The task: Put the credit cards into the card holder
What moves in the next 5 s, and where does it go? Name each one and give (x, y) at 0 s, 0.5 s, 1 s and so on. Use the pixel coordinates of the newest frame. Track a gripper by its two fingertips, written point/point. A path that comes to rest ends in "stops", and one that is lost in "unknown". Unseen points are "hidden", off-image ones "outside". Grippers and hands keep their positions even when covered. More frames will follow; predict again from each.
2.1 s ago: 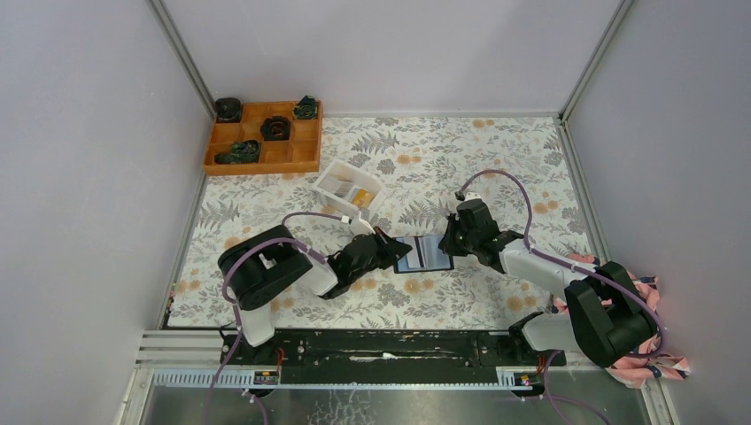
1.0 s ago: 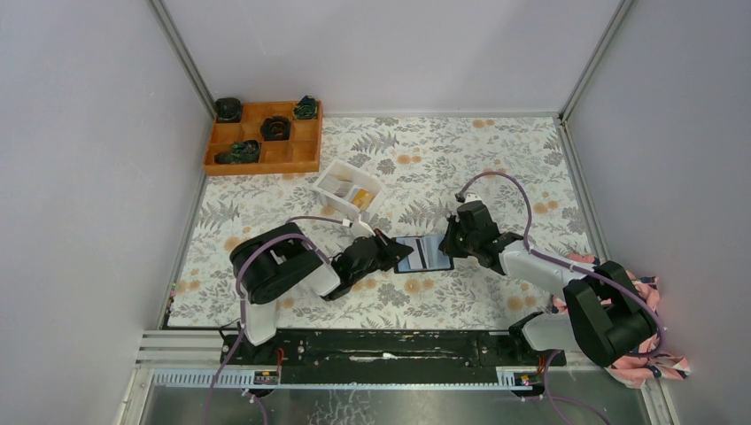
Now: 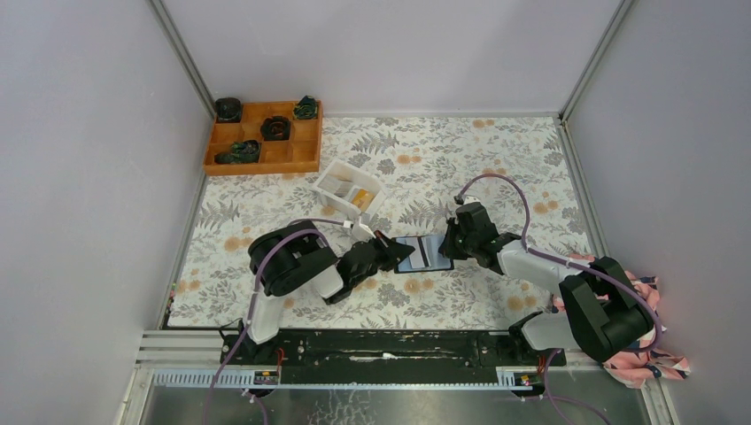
grey card with black stripe: (419, 252) (421, 252) (424, 252) (428, 252) (429, 252) (430, 252) (433, 254) stops
robot's left gripper: (412, 245)/(412, 245) (414, 246)/(414, 246) (418, 246)/(418, 246) (422, 246)/(422, 246) (420, 248)/(420, 248) (422, 247)/(422, 247) (426, 247)/(426, 247) (433, 249)/(437, 247) (420, 252)/(433, 248) (410, 251)/(420, 250) (418, 260)/(418, 260)
robot's right gripper: (440, 249)/(440, 249) (440, 250)/(440, 250) (440, 249)/(440, 249) (441, 249)/(441, 249) (448, 246)/(448, 246) (460, 247)/(460, 247) (459, 245)/(459, 245) stops

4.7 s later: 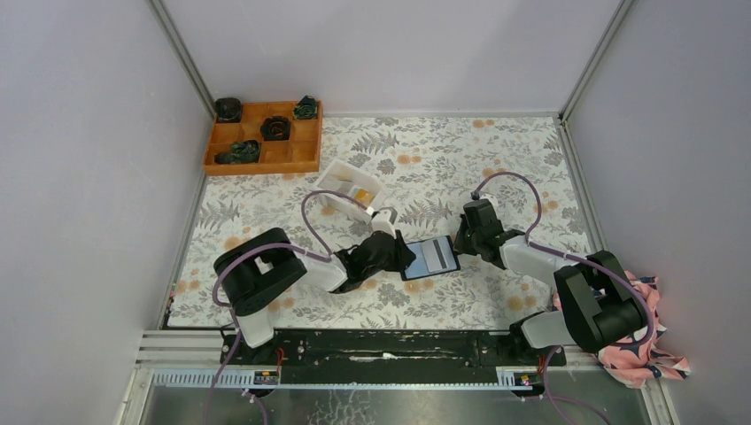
robot's left gripper: (412, 254)/(414, 254) (424, 263)/(424, 263) (423, 261)/(423, 261) (425, 258)/(425, 258) (429, 254)/(429, 254) (413, 247)/(419, 248) (387, 254)/(402, 256) (360, 255)/(383, 250) (315, 230)/(332, 213) (309, 232)/(321, 213) (314, 219)/(324, 200)
robot's right gripper: (456, 243)/(456, 243) (455, 243)/(455, 243) (455, 243)/(455, 243) (455, 243)/(455, 243) (454, 243)/(454, 243) (454, 243)/(454, 243) (451, 238)/(461, 240) (440, 216)/(451, 217) (374, 173)/(386, 170) (339, 170)/(351, 165) (332, 178)/(342, 174)

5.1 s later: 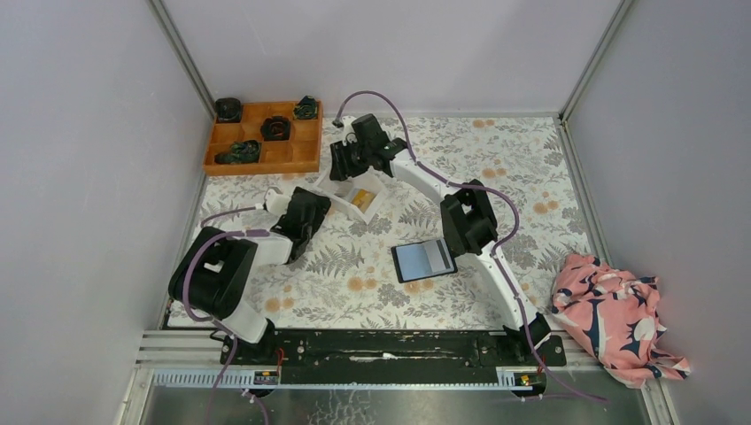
gold credit card: (363, 198) (363, 195) (363, 194) (363, 194) (363, 194) (361, 185) (366, 182) (391, 219) (404, 256) (403, 273) (399, 277)
robot's left gripper: (315, 217)/(325, 197) (315, 208)/(324, 189) (316, 207)/(325, 187) (316, 207)/(325, 187) (316, 207)/(325, 187) (314, 210)/(325, 191) (315, 211)/(331, 195) (342, 221)/(359, 218) (380, 239)/(390, 251) (393, 258)/(396, 270) (400, 267)/(400, 271)
robot's right gripper: (331, 178)/(341, 174) (332, 174)/(337, 171) (333, 172)/(337, 170) (334, 171)/(337, 170) (336, 168)/(337, 168) (350, 166)/(350, 165) (367, 165)/(367, 165) (396, 200)/(396, 200) (413, 249)/(413, 249) (409, 261)/(409, 261) (404, 264)/(404, 264)

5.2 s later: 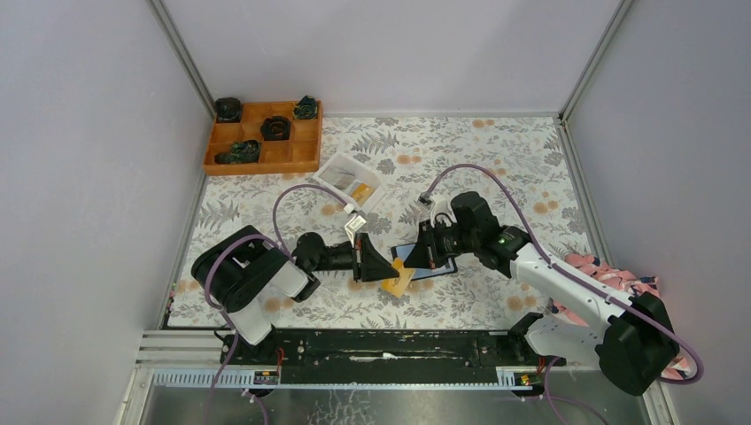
gold credit card: (398, 277) (403, 271) (410, 256) (414, 252) (419, 248) (426, 243) (429, 251) (431, 257) stops
robot's left gripper: (400, 270)/(400, 270) (403, 260)/(403, 260) (410, 249)/(410, 249) (417, 244)/(417, 244) (410, 243)/(415, 239) (387, 250)/(392, 245) (388, 256)/(389, 255) (387, 264)/(388, 264) (396, 264)/(397, 264) stops
robot's right gripper: (405, 263)/(405, 263) (410, 254)/(419, 249) (421, 257)/(430, 255) (419, 254)/(425, 253) (423, 249)/(423, 249) (429, 242)/(429, 242) (436, 258)/(436, 258) (434, 258)/(434, 258) stops

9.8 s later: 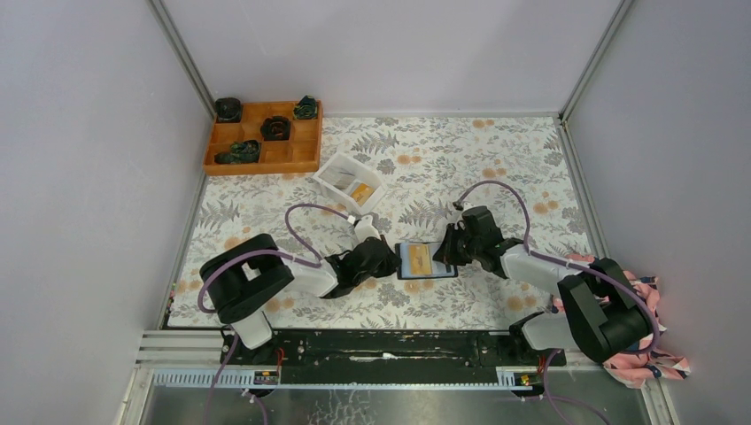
gold credit card: (420, 259) (420, 259) (418, 259) (418, 259) (418, 258) (418, 258) (418, 258) (418, 258) (413, 260) (404, 263) (400, 263)
robot's left gripper: (399, 260)/(399, 260) (400, 259)/(400, 259) (400, 259)/(400, 259) (403, 257)/(403, 257) (402, 257)/(402, 257) (402, 257)/(402, 257) (402, 257)/(402, 257) (402, 257)/(402, 257) (396, 258)/(396, 258) (387, 263)/(387, 263) (373, 263)/(379, 261)
robot's right gripper: (435, 257)/(435, 257) (429, 255)/(429, 255) (425, 257)/(425, 257) (422, 256)/(422, 256) (440, 252)/(451, 253) (458, 253)/(471, 254) (464, 252)/(477, 253) (463, 253)/(474, 254) (463, 252)/(463, 252) (457, 254)/(457, 254) (454, 254)/(454, 254)

